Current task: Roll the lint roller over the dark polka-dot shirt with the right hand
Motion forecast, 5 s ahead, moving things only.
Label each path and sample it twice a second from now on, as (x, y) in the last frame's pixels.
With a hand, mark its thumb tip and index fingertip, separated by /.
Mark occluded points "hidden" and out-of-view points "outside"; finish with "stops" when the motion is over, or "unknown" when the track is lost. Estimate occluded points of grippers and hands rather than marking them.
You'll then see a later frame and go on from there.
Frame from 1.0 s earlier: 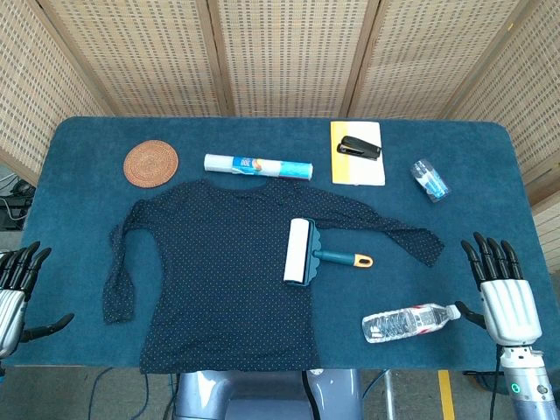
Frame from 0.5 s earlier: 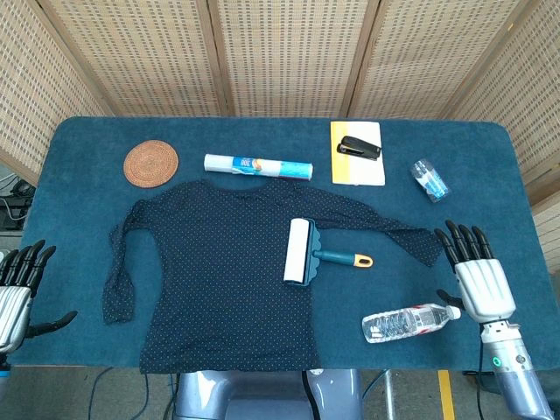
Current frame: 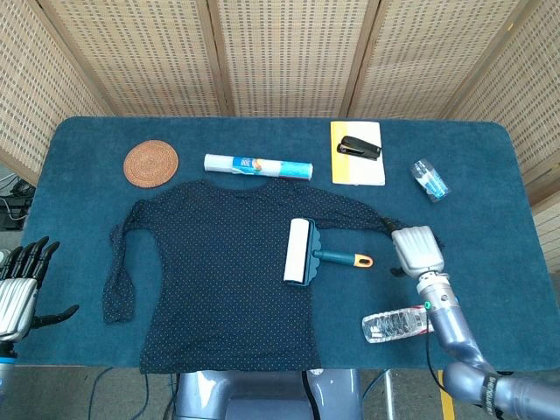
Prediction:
lint roller with teal handle: (313, 254) (313, 254) (313, 254) (313, 252) (306, 241) (305, 229) (294, 234) (265, 265) (250, 283) (284, 254) (311, 230)
right robot hand: (391, 270)/(382, 220) (364, 270)/(359, 234) (345, 267)/(343, 243) (342, 262)/(339, 244) (333, 244)/(326, 233) (329, 219)/(320, 213) (321, 219)/(311, 216) (292, 246)/(282, 244) (278, 264)/(267, 260) (311, 235)/(300, 230) (337, 213)/(326, 208)

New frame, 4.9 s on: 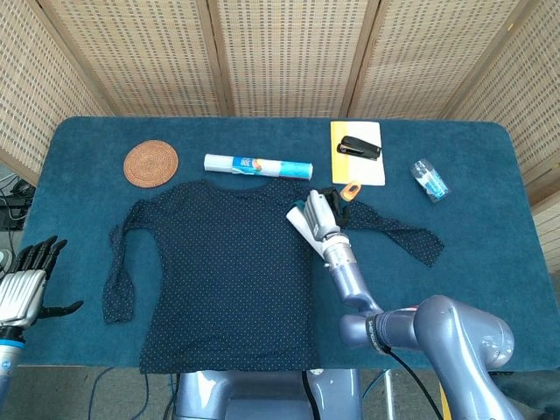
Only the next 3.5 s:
lint roller with teal handle: (318, 225) (281, 251) (254, 282) (256, 285) (282, 252) (312, 224) (318, 226) (321, 228)
right robot hand: (345, 209)/(333, 204) (307, 232)/(296, 227) (280, 257)/(268, 254) (282, 261)/(270, 257) (310, 234)/(298, 230) (340, 210)/(326, 205) (344, 210)/(322, 193) (347, 210)/(319, 186)

